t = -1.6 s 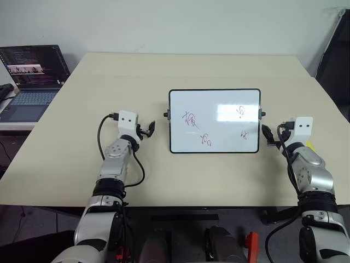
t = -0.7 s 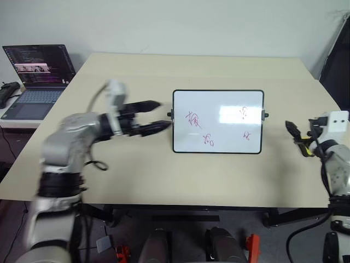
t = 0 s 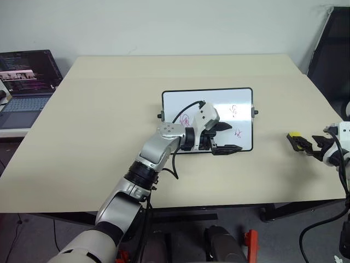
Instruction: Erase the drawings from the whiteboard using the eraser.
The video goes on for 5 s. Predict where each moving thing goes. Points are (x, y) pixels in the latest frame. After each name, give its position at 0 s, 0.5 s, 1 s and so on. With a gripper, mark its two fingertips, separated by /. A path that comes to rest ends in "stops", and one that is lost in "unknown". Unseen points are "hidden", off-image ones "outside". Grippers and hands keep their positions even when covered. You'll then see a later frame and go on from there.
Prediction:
yellow and black eraser: (297, 141) (296, 141) (296, 140) (294, 141) (295, 140) (295, 140) (295, 131) (278, 91) (202, 93) (190, 107) (186, 124)
left gripper: (242, 148)/(232, 127) (240, 150)/(231, 129) (239, 152)/(229, 131) (238, 153)/(228, 132) (238, 153)/(228, 132) (237, 153)/(227, 132) (231, 151)/(222, 130) (200, 141)/(191, 118) (157, 144)/(145, 122) (159, 144)/(147, 122) (161, 144)/(149, 122)
right gripper: (293, 137)/(312, 136) (296, 139)/(306, 135) (299, 142)/(300, 135) (299, 141)/(301, 134) (291, 133)/(307, 133) (282, 137)/(296, 136) (283, 126)/(296, 126) (264, 90)/(280, 87) (190, 95)/(203, 86) (182, 110)/(190, 102) (179, 128)/(184, 118)

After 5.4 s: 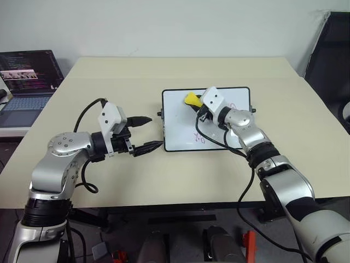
yellow and black eraser: (194, 101) (179, 123) (215, 102) (271, 119) (273, 117) (242, 118) (210, 119) (203, 136) (203, 148) (206, 151) (213, 145)
left gripper: (164, 142)/(152, 119) (164, 142)/(152, 120) (164, 139)/(153, 116) (162, 136)/(152, 112) (166, 136)/(156, 113) (166, 145)/(157, 122) (166, 153)/(158, 130) (165, 155)/(157, 132) (165, 153)/(156, 131) (165, 151)/(156, 129) (165, 148)/(157, 126)
right gripper: (187, 103)/(195, 95) (173, 127)/(179, 117) (204, 107)/(215, 96) (256, 125)/(270, 114) (259, 123)/(273, 111) (230, 122)/(242, 112) (201, 121)/(211, 113) (196, 139)/(201, 130) (198, 152)/(201, 142) (200, 155)/(204, 145) (205, 149)/(211, 139)

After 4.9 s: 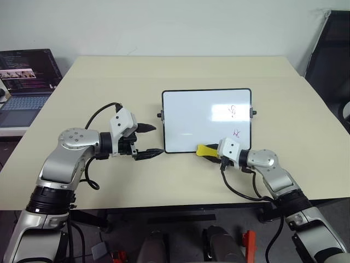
yellow and black eraser: (207, 151) (235, 119) (287, 113) (278, 109) (269, 105) (250, 116) (247, 123) (246, 127) (248, 130) (245, 136) (250, 130)
left gripper: (165, 150)/(156, 128) (167, 140)/(159, 116) (162, 139)/(153, 115) (165, 139)/(157, 115) (169, 139)/(161, 116) stops
right gripper: (201, 155)/(205, 145) (222, 124)/(234, 112) (271, 118)/(285, 107) (263, 113)/(278, 103) (255, 108)/(270, 98) (239, 117)/(251, 111) (236, 123)/(248, 117) (236, 128)/(247, 122) (239, 132)/(249, 124) (237, 139)/(246, 131) (243, 132)/(251, 124)

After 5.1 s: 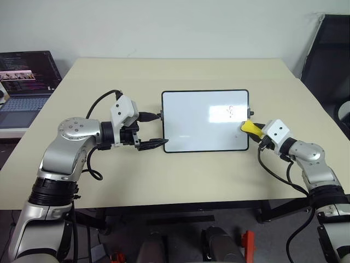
yellow and black eraser: (252, 129) (240, 146) (253, 124) (276, 111) (285, 100) (287, 109) (278, 115) (254, 123) (230, 131) (243, 102) (222, 127)
left gripper: (168, 140)/(160, 117) (169, 139)/(160, 116) (169, 138)/(160, 115) (166, 133)/(157, 109) (163, 127)/(153, 102) (163, 127)/(153, 102) (163, 127)/(153, 102) (164, 127)/(154, 103) (165, 128)/(155, 104) (167, 128)/(156, 104) (168, 127)/(157, 102)
right gripper: (244, 131)/(252, 123) (232, 149)/(240, 141) (246, 128)/(255, 119) (262, 116)/(277, 104) (269, 104)/(285, 93) (271, 114)/(286, 102) (263, 120)/(277, 108) (242, 127)/(253, 117) (221, 134)/(230, 126) (236, 104)/(247, 98) (214, 130)/(224, 122)

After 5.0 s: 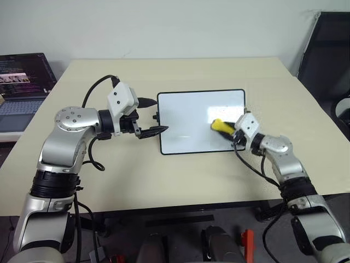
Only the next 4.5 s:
yellow and black eraser: (222, 127) (239, 104) (228, 130) (238, 110) (234, 121) (275, 85) (316, 128) (309, 141) (307, 144) (314, 148)
left gripper: (168, 127)/(157, 102) (168, 127)/(158, 102) (170, 129)/(160, 105) (171, 128)/(161, 104) (171, 128)/(161, 104) (191, 135)/(183, 110) (224, 150)/(219, 122) (217, 140)/(209, 114) (185, 101)/(166, 83) (146, 111)/(121, 108)
right gripper: (214, 130)/(224, 122) (231, 106)/(242, 100) (220, 133)/(229, 124) (230, 112)/(241, 105) (226, 123)/(236, 116) (265, 89)/(280, 82) (305, 127)/(320, 126) (298, 130)/(314, 130) (288, 107)/(312, 105) (267, 118)/(291, 118)

